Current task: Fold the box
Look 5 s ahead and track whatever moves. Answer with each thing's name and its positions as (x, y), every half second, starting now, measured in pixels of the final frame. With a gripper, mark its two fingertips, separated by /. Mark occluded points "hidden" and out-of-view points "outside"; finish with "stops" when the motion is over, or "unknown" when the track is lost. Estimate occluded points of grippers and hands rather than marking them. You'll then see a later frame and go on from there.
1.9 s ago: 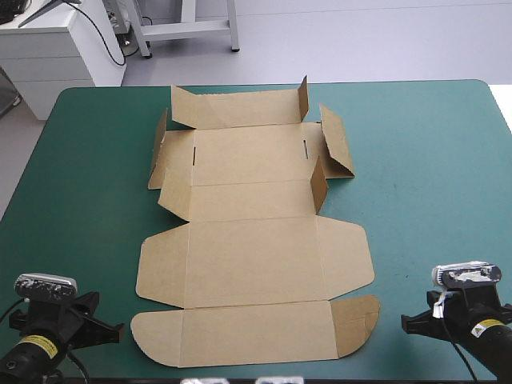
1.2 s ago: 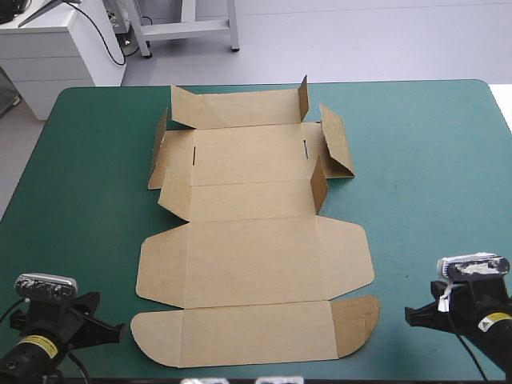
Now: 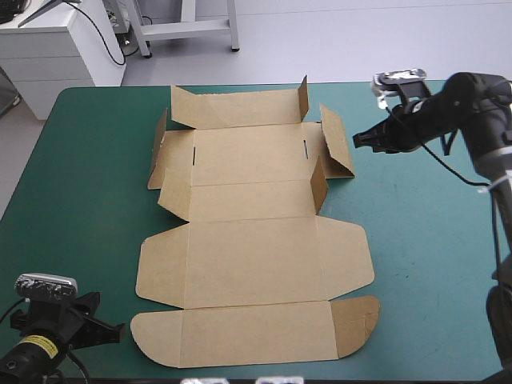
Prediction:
brown cardboard box: (253, 230) (253, 230) (254, 231) (255, 231) (264, 234) (264, 234) (252, 270) (247, 275) stops
left gripper: (91, 294)/(98, 295) (91, 294)/(98, 295) (91, 294)/(98, 295) (91, 294)/(98, 295) (91, 294)/(98, 295) (91, 294)/(98, 295) (91, 294)/(98, 295) (91, 294)/(98, 295) (91, 294)/(98, 295) (91, 294)/(98, 295) (84, 263)/(90, 264)
right gripper: (376, 150)/(394, 151) (323, 158)/(344, 159) (319, 170)/(334, 170) (317, 182)/(324, 182) (317, 184)/(322, 182) (307, 166)/(311, 163) (262, 184)/(263, 178) (252, 192)/(253, 184) (259, 180)/(261, 164) (338, 132)/(350, 120) (404, 181)/(420, 171)

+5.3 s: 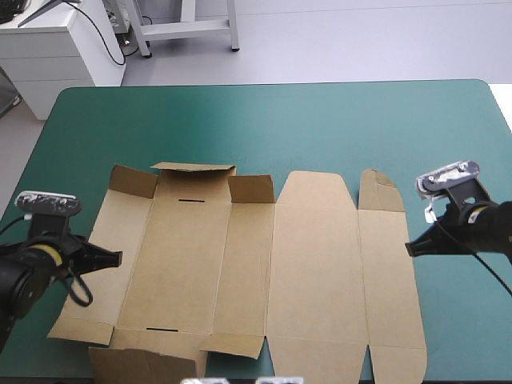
brown cardboard box: (246, 276) (246, 276) (246, 276) (246, 276) (246, 276) (247, 276) (250, 276) (253, 271) (260, 256) (266, 240) (270, 242)
left gripper: (78, 239)/(85, 241) (79, 225)/(85, 228) (67, 235)/(67, 241) (82, 254)/(68, 266) (104, 266)/(84, 280) (114, 268)/(100, 280) (120, 272)/(113, 281) (129, 259)/(127, 264) (144, 211)/(144, 216) (160, 163)/(161, 168) (197, 143)/(199, 147)
right gripper: (438, 227)/(456, 218) (435, 261)/(454, 254) (424, 263)/(444, 257) (421, 260)/(441, 254) (421, 260)/(441, 254) (421, 259)/(441, 254) (421, 258)/(441, 252) (420, 257)/(440, 251) (419, 258)/(439, 252) stops

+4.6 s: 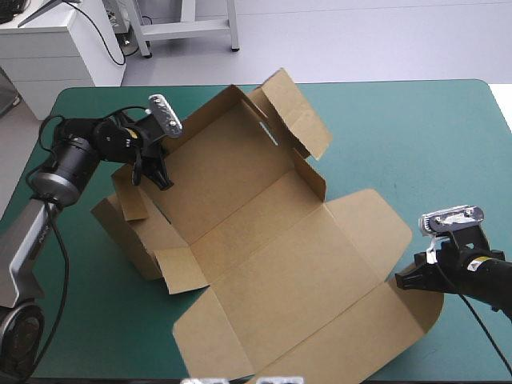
brown cardboard box: (268, 236) (270, 244) (275, 251) (284, 255) (287, 258) (287, 258) (287, 258) (283, 258) (279, 258) (271, 259) (269, 259)
left gripper: (164, 150)/(166, 154) (210, 140)/(213, 144) (243, 137)/(246, 141) (255, 145)/(259, 147) (259, 152)/(264, 153) (258, 153)/(264, 154) (258, 152)/(265, 153) (258, 151)/(264, 152) (257, 151)/(263, 152) stops
right gripper: (417, 258)/(437, 253) (414, 257)/(434, 252) (412, 256)/(432, 251) (412, 253)/(432, 249) (413, 207)/(432, 203) (416, 159)/(432, 156) (408, 159)/(423, 158) (393, 183)/(411, 188) (371, 204)/(381, 201) (355, 221)/(367, 210) (351, 226)/(370, 220)

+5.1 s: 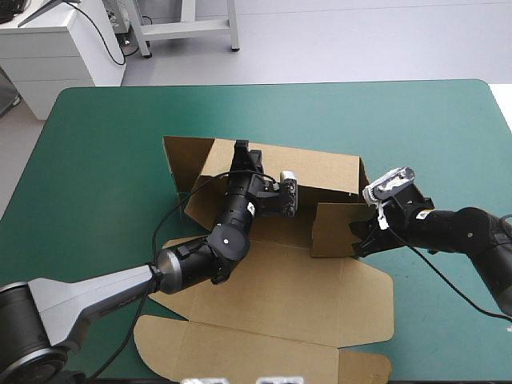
brown cardboard box: (269, 259) (279, 257) (286, 256) (289, 254) (289, 254) (291, 258) (297, 261) (299, 256) (280, 251) (276, 246) (278, 241)
left gripper: (254, 150)/(260, 151) (254, 150)/(260, 151) (254, 150)/(261, 151) (253, 150)/(259, 151) (257, 150)/(262, 159) (284, 168)/(287, 185) (280, 171)/(284, 182) (121, 132)/(133, 136) (40, 136)/(54, 139) (36, 145)/(50, 148) (44, 149)/(59, 152)
right gripper: (350, 226)/(370, 222) (342, 208)/(364, 203) (347, 196)/(362, 192) (350, 188)/(357, 185) (349, 186)/(354, 184) (347, 187)/(353, 185) (350, 187)/(356, 185) (358, 179)/(364, 177) (345, 175)/(351, 174) (331, 168)/(340, 167) (321, 158)/(334, 157)

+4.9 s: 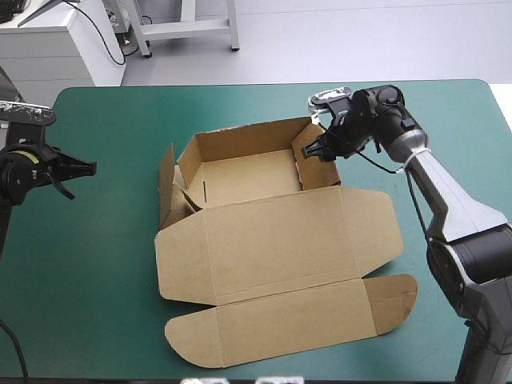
brown cardboard box: (278, 241) (279, 242) (279, 242) (287, 244) (298, 205) (290, 187) (280, 176) (271, 187) (262, 198) (259, 205) (257, 209)
left gripper: (44, 149)/(58, 152) (45, 149)/(59, 152) (47, 154)/(61, 157) (49, 157)/(63, 160) (85, 166)/(91, 172) (115, 146)/(117, 157) (142, 121)/(143, 136) (153, 133)/(147, 149) (164, 145)/(152, 162) (178, 156)/(157, 174) (174, 165)/(150, 179)
right gripper: (321, 161)/(334, 159) (321, 143)/(335, 141) (316, 165)/(331, 162) (321, 167)/(328, 165) (348, 132)/(355, 131) (354, 116)/(361, 115) (355, 105)/(362, 104) (333, 111)/(340, 109) (311, 117)/(318, 115) (299, 121)/(305, 119) (295, 124)/(302, 122)

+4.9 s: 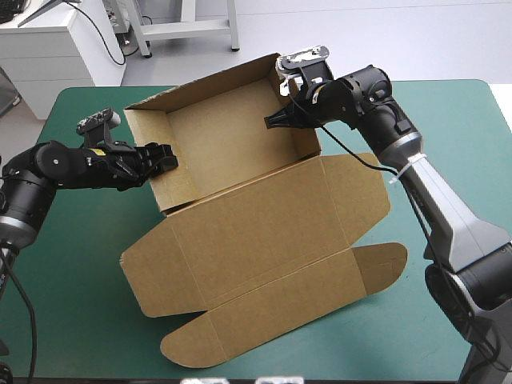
brown cardboard box: (257, 209) (257, 212) (257, 212) (257, 213) (260, 223) (267, 237) (268, 243) stops
left gripper: (177, 163)/(151, 178) (163, 171)/(145, 181) (175, 161)/(161, 167) (187, 150)/(178, 152) (200, 153)/(192, 154) (210, 168)/(203, 169) (213, 175)/(206, 176) (220, 179)/(203, 176) (221, 173)/(197, 168) (205, 149)/(180, 144) (174, 138)/(150, 133)
right gripper: (295, 124)/(302, 122) (295, 126)/(302, 124) (308, 137)/(315, 136) (322, 148)/(329, 148) (329, 161)/(336, 161) (332, 173)/(339, 173) (332, 181)/(338, 180) (327, 183)/(343, 180) (324, 170)/(347, 165) (323, 153)/(346, 150) (326, 152)/(349, 149)

